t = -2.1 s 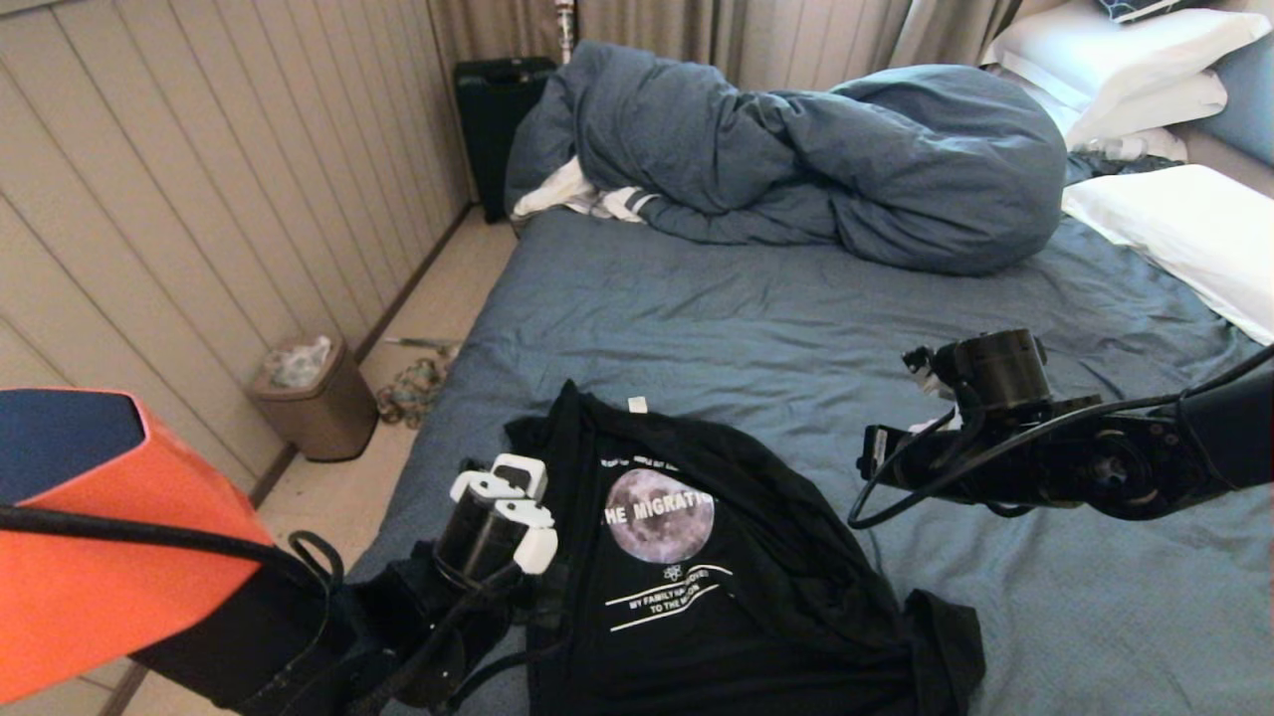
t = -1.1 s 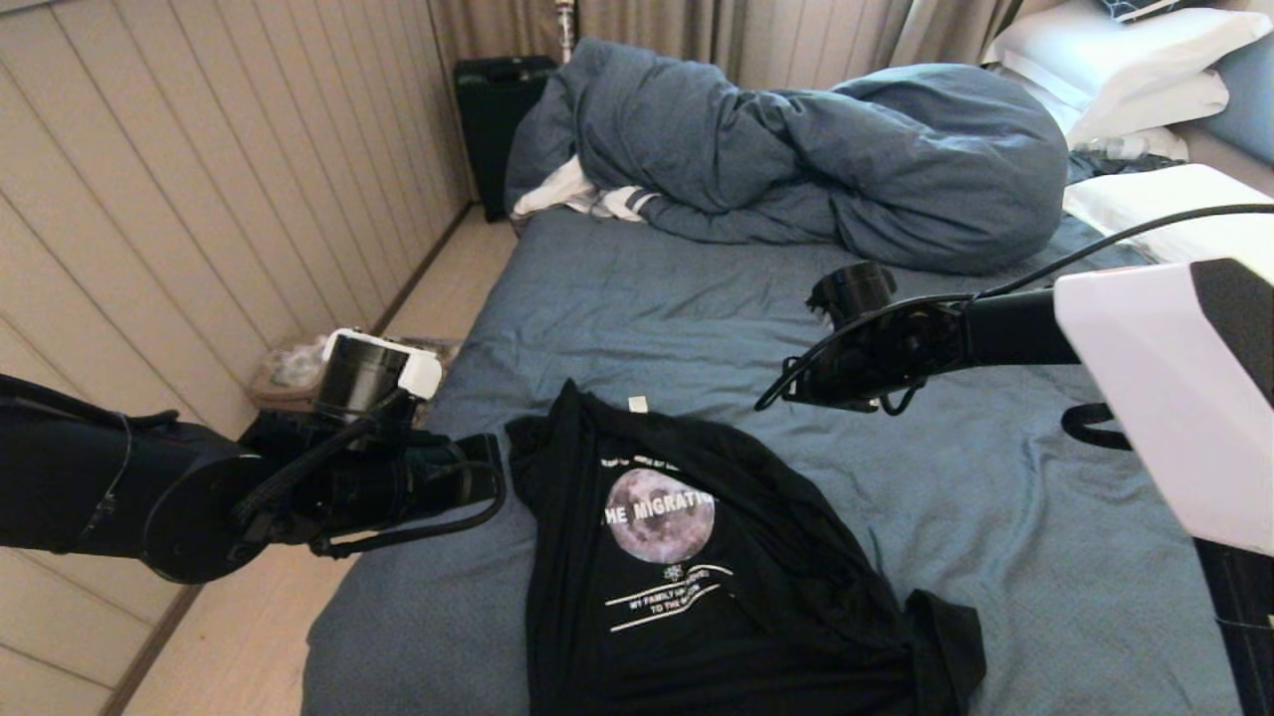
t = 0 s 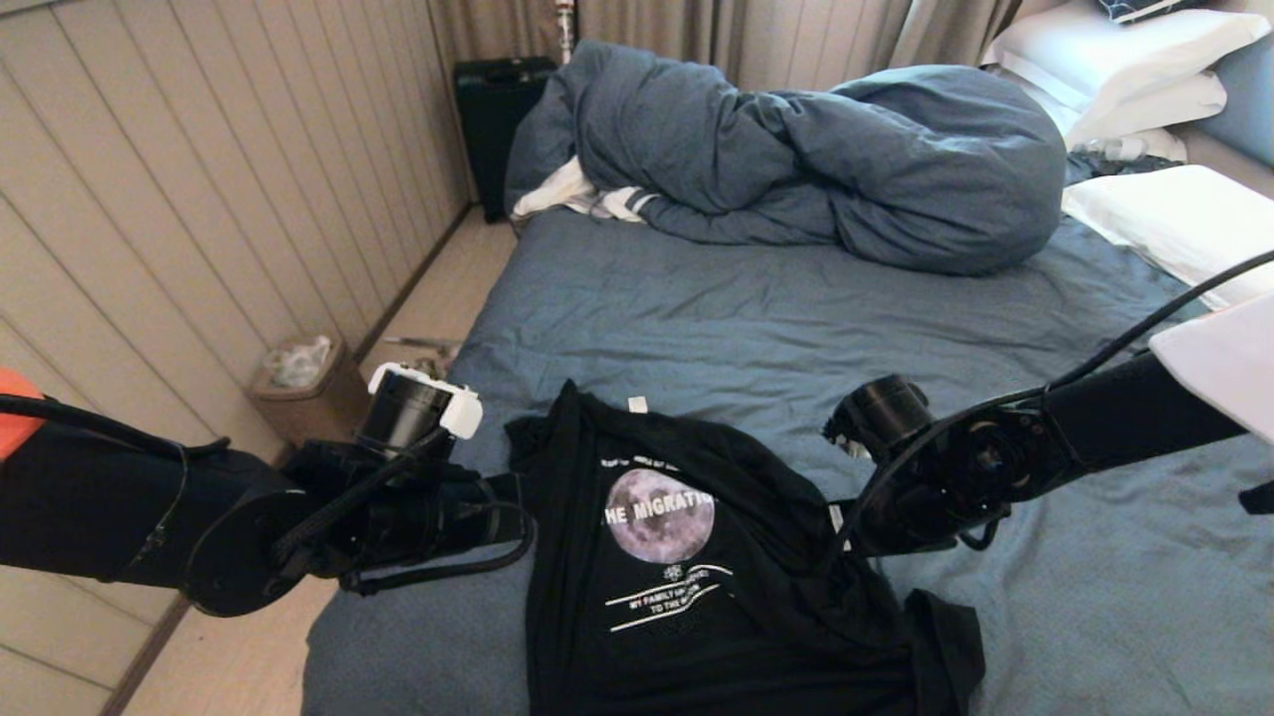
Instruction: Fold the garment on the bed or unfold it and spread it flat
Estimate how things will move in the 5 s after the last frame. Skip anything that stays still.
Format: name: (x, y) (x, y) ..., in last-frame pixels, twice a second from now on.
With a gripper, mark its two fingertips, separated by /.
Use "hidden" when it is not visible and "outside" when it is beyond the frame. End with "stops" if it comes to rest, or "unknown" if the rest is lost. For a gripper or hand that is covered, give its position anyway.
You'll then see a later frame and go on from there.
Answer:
robot's left gripper: (519, 509)/(521, 509) (525, 518)/(526, 518) (526, 520)/(527, 520) (528, 524)/(529, 524) (530, 526)/(531, 526) (532, 528)/(533, 527) (536, 531)/(538, 530) (538, 528)/(539, 528) (543, 536)/(544, 535) (548, 547)/(549, 547) (551, 559)/(553, 559)
robot's right gripper: (823, 547)/(876, 540) (815, 580)/(877, 570) (830, 549)/(832, 549) (849, 434)/(852, 434) (902, 375)/(904, 375) (895, 356)/(898, 356) (875, 359)/(898, 361) (864, 349)/(922, 354) (861, 376)/(931, 373) (852, 417)/(925, 415) (856, 413)/(935, 415)

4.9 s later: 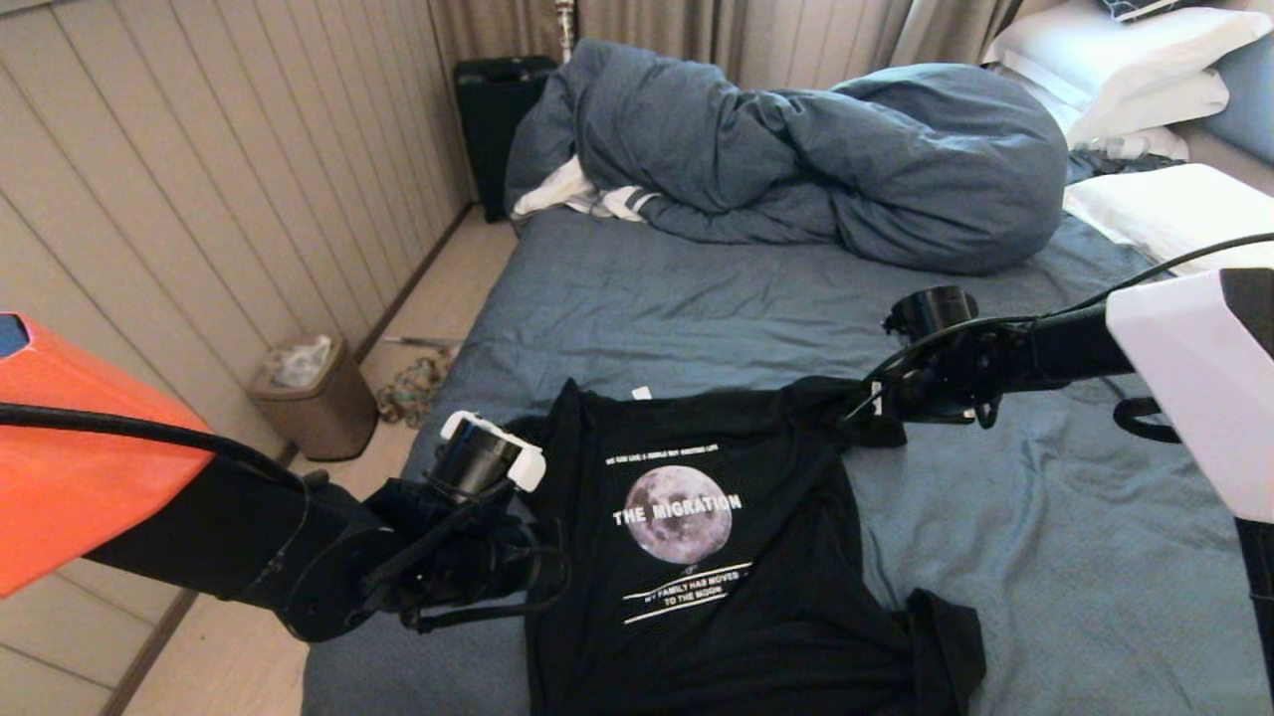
robot's right gripper: (854, 410)/(932, 412) (857, 423)/(937, 424) (830, 419)/(904, 419) (836, 430)/(884, 430) (872, 408)/(876, 408) (896, 376)/(900, 375) (910, 392)/(917, 390) (890, 392)/(937, 384) (918, 397)/(963, 392) (975, 565)/(978, 565) (931, 580)/(971, 572)

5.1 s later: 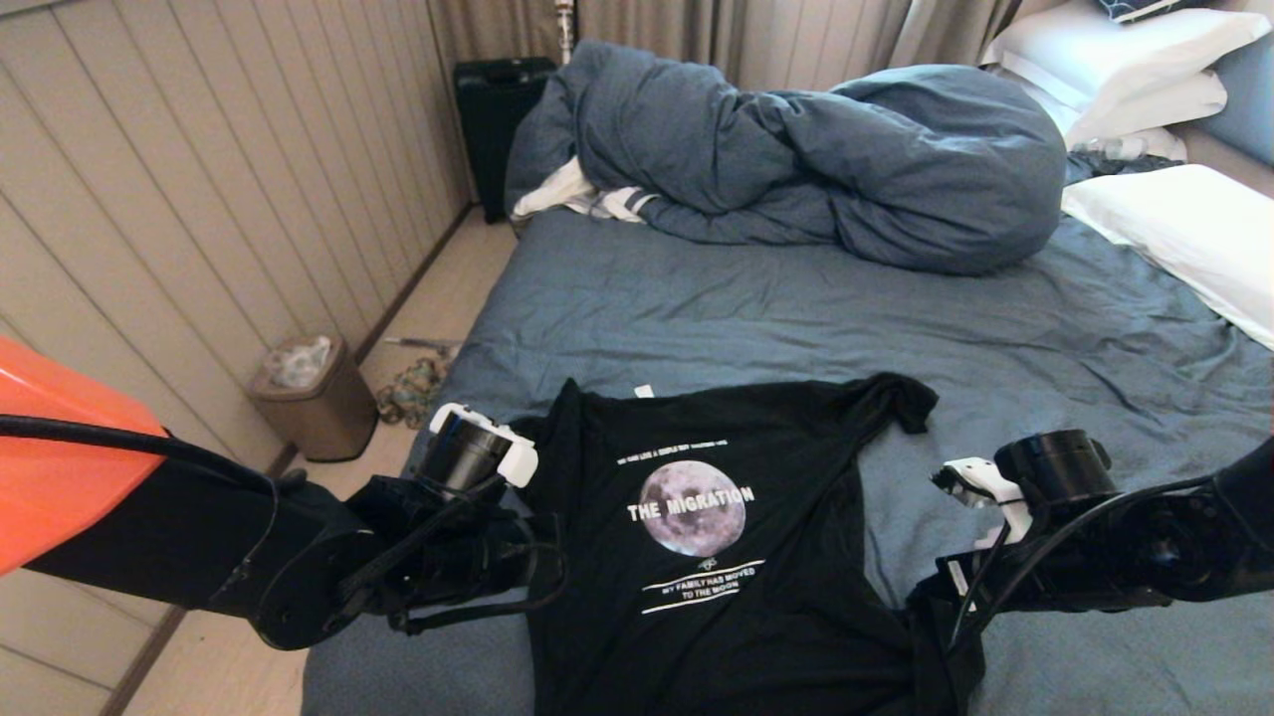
robot's right gripper: (918, 589)/(967, 577) (891, 597)/(950, 581) (922, 613)/(924, 612) (975, 689)/(977, 688) outside outside outside outside outside outside (1036, 698)/(1106, 670)

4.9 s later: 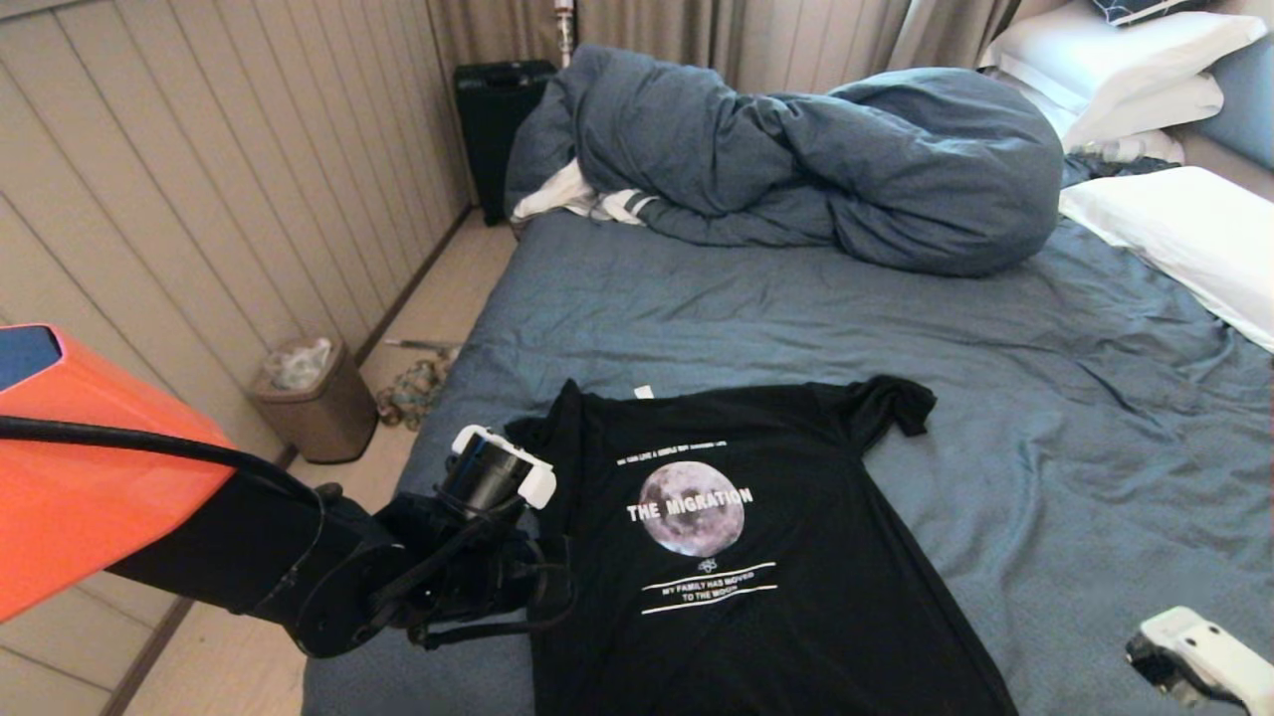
robot's left gripper: (557, 572)/(558, 571) (562, 534)/(563, 534) (574, 459)/(575, 460) (529, 428)/(531, 428) (497, 434)/(543, 433) (475, 442)/(537, 439) (502, 463)/(541, 462) (490, 435)/(491, 435) (441, 395)/(442, 395) (429, 398)/(430, 398) (429, 406)/(430, 405)
robot's right gripper: outside (959, 509)/(961, 509) (907, 501)/(909, 501) (901, 533)/(904, 533) (900, 542)/(903, 542) stops

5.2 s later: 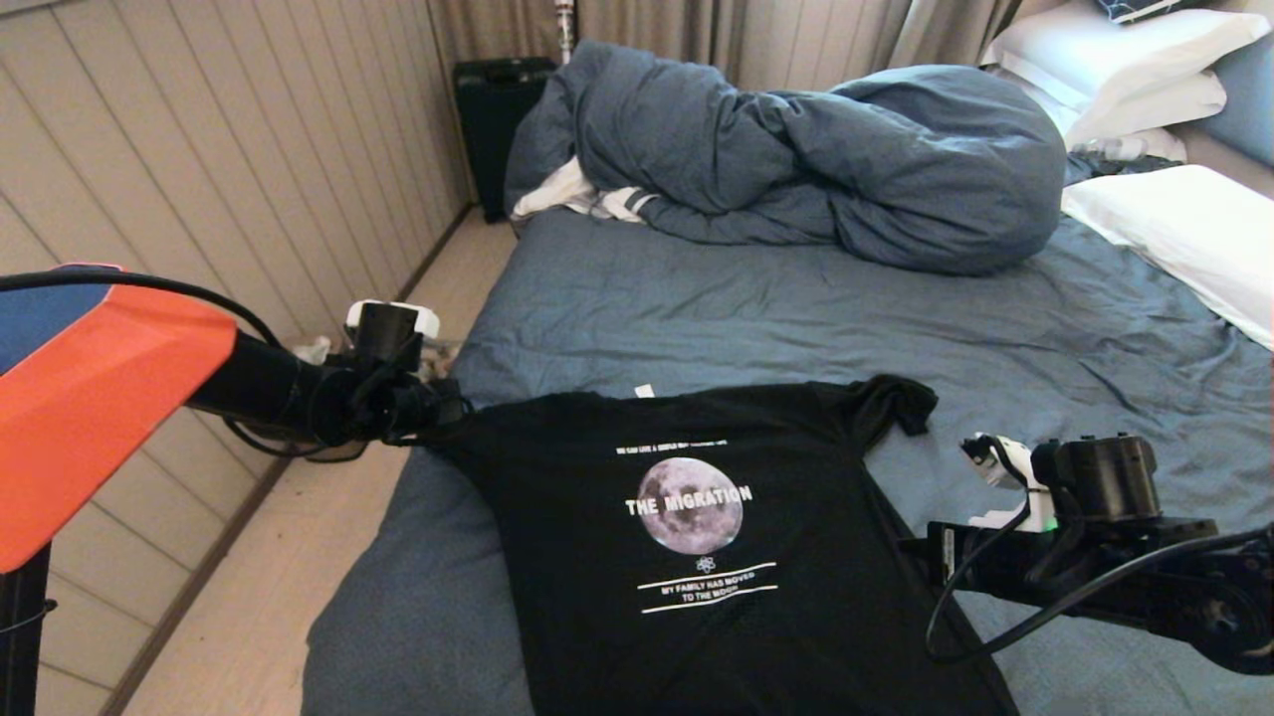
robot's left gripper: (426, 409)/(435, 406) (400, 409)/(451, 396) (405, 399)/(445, 389) (464, 414)/(465, 413) (471, 401)/(472, 400) (478, 408)/(480, 408) (512, 436)/(513, 436) (542, 484)/(544, 484) (539, 476)/(540, 476) (535, 473)/(537, 473) (506, 449)/(507, 449)
robot's right gripper: (896, 547)/(898, 547) (896, 549)/(898, 549) (896, 545)/(898, 545) (910, 530)/(912, 530) (916, 516)/(918, 517) (917, 519)/(919, 519) (914, 518)/(916, 518) (909, 525)/(911, 525) (909, 524)/(912, 524) (910, 523)/(913, 523) (937, 505)/(939, 505)

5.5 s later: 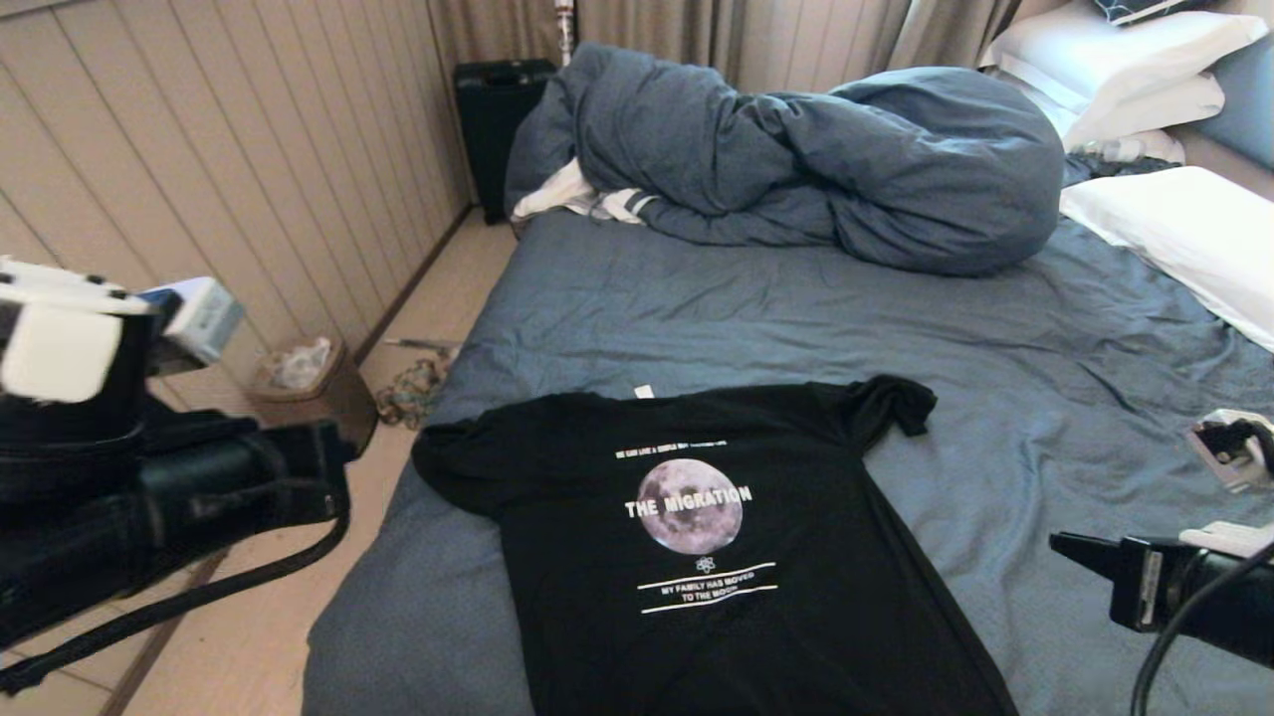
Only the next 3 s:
robot's left gripper: (343, 443)/(345, 442) (96, 556)/(99, 555) outside outside outside outside outside
robot's right gripper: (1042, 535)/(1045, 535) (1193, 643)/(1197, 644) outside outside outside outside outside

